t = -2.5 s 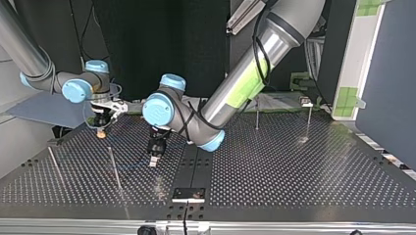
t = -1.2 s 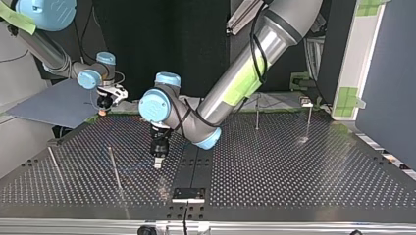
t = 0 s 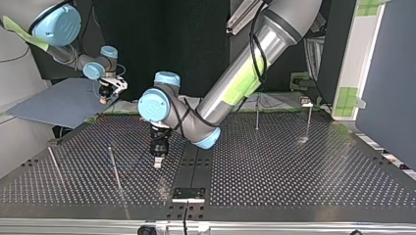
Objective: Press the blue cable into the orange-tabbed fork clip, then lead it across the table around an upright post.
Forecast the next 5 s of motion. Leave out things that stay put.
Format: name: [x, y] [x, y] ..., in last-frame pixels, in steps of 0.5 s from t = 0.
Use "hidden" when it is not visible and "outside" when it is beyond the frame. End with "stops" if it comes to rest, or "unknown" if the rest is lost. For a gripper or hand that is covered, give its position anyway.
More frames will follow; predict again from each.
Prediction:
robot's left gripper: [158, 162] [158, 162] [165, 161] [170, 157] [171, 154] [168, 151] [165, 142] [159, 135] [145, 134] [135, 130] [117, 144]

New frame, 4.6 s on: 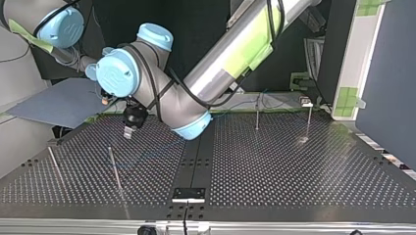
robot's left gripper: [132, 131] [114, 146] [109, 147] [113, 141] [114, 141] [124, 143] [133, 144] [134, 144] [138, 145] stops

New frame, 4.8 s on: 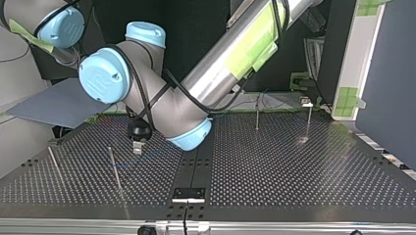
robot's left gripper: [140, 145] [140, 145] [140, 145] [141, 143] [132, 145] [126, 146] [129, 145] [139, 141] [147, 131] [155, 121] [166, 112]

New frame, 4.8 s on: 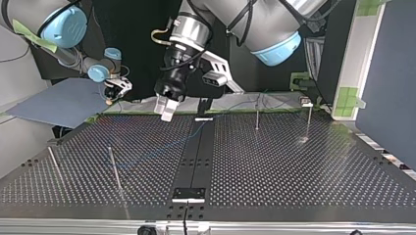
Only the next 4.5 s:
robot's left gripper: [162, 116] [173, 107] [182, 96] [192, 83] [204, 70] [216, 63] [226, 54] [222, 57] stops

